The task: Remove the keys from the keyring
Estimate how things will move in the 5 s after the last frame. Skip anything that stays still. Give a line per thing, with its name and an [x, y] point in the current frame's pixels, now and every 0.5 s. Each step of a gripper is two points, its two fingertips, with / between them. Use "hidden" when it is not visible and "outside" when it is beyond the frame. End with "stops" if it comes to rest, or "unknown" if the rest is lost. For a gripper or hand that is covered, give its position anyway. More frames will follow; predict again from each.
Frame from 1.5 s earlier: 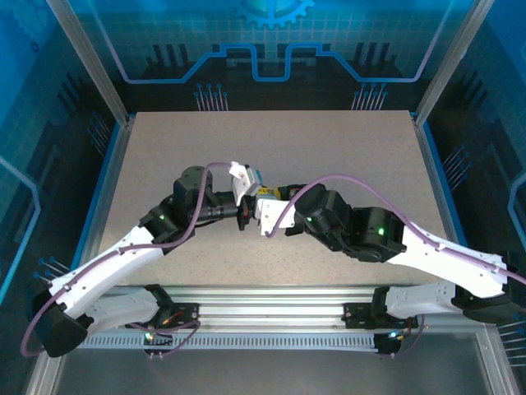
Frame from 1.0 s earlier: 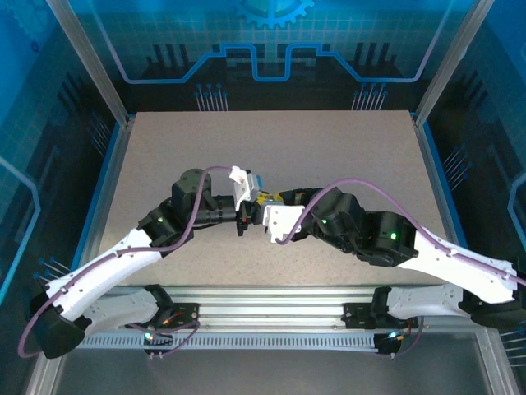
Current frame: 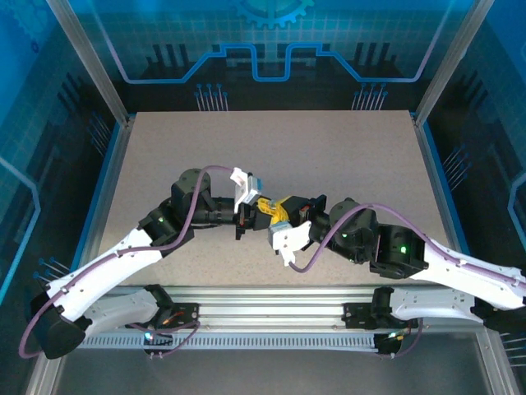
keyring with green tag: hidden hidden [269, 204] [272, 196] [281, 184] [282, 178] [282, 174] stops
silver key: [270, 205] [270, 203] [270, 201] [275, 192] [287, 178] [290, 172] [290, 169] stops
robot's left gripper: [282, 212]/[282, 213] [281, 207]/[282, 210] [279, 196]/[282, 210] [275, 194]/[279, 214] [257, 175]/[267, 191] [269, 151]/[273, 161] [281, 157]/[281, 166] [282, 159]/[281, 165] [281, 161]/[281, 161] stops
robot's right gripper: [277, 206]/[277, 206] [276, 201]/[276, 201] [276, 200]/[276, 200] [279, 192]/[279, 192] [291, 177]/[291, 177] [295, 171]/[295, 171] stops

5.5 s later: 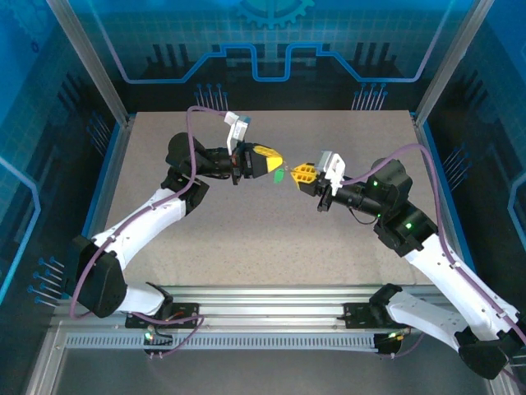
keyring with green tag: [279, 174] [278, 174] [279, 183] [271, 186] [273, 184] [279, 180] [276, 177] [271, 174] [269, 179] [268, 184] [268, 185]
silver key: [291, 170] [291, 170] [290, 178] [284, 179] [285, 179] [288, 175] [286, 174] [283, 174] [279, 178] stops
robot's left gripper: [281, 158]/[281, 159] [273, 153]/[273, 159] [270, 157]/[269, 164] [279, 168]/[276, 175] [281, 172]/[279, 176] [280, 172]/[279, 172] [278, 166]/[278, 167] [277, 160]/[275, 163] [262, 152]/[263, 156] [265, 162]/[265, 167] [274, 170]/[272, 174]
robot's right gripper: [293, 173]/[293, 173] [294, 173]/[294, 173] [293, 181]/[293, 181] [287, 181]/[287, 181] [288, 181]/[288, 181] [290, 178]/[290, 178] [289, 179]/[289, 179] [284, 177]/[284, 177] [281, 180]/[281, 180] stops

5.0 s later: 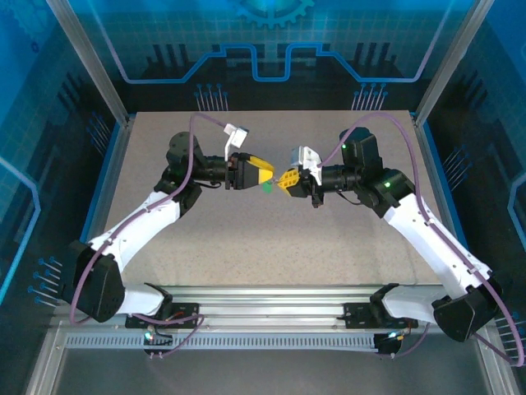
silver key: [277, 181] [279, 178] [282, 176] [284, 174] [283, 174] [283, 177] [283, 176] [285, 176] [285, 177] [281, 183] [281, 192]
robot's left gripper: [274, 170]/[272, 174] [275, 173]/[274, 175] [273, 169]/[273, 170] [273, 165]/[273, 165] [272, 162]/[271, 166] [276, 170]/[275, 174] [277, 175]/[276, 177] [277, 171]/[277, 171] [278, 167]/[278, 167] [275, 162]/[275, 163] [267, 162]/[267, 162]
robot's right gripper: [280, 184]/[280, 184] [282, 181]/[282, 181] [285, 178]/[285, 178] [287, 176]/[287, 176] [288, 177]/[288, 177] [286, 179]/[286, 179] [285, 179]/[285, 179] [288, 178]/[288, 178] [289, 178]/[289, 178] [282, 189]/[282, 189] [283, 190]/[283, 190]

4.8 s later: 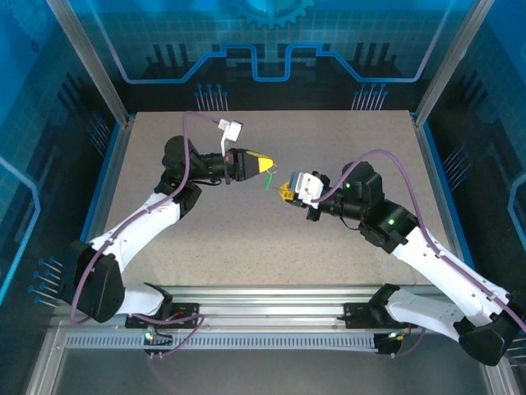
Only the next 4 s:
keyring with green tag: [270, 178] [258, 191] [246, 204] [238, 213] stops
silver key: [279, 189] [284, 195] [290, 201] [297, 203] [311, 203] [321, 207] stops
robot's left gripper: [272, 161]/[272, 162] [255, 172]/[255, 172] [236, 199]/[237, 199] [224, 205]/[233, 203] [209, 197]/[231, 192] [206, 197]/[232, 191] [193, 189]/[222, 183] [155, 183]/[184, 177] [167, 190]/[195, 188]
robot's right gripper: [282, 190]/[282, 190] [291, 201]/[291, 201] [295, 207]/[295, 207] [295, 206]/[295, 206] [314, 200]/[314, 200] [321, 203]/[323, 203] [326, 182]/[353, 186] [345, 193]/[373, 190] [344, 188]/[372, 185]

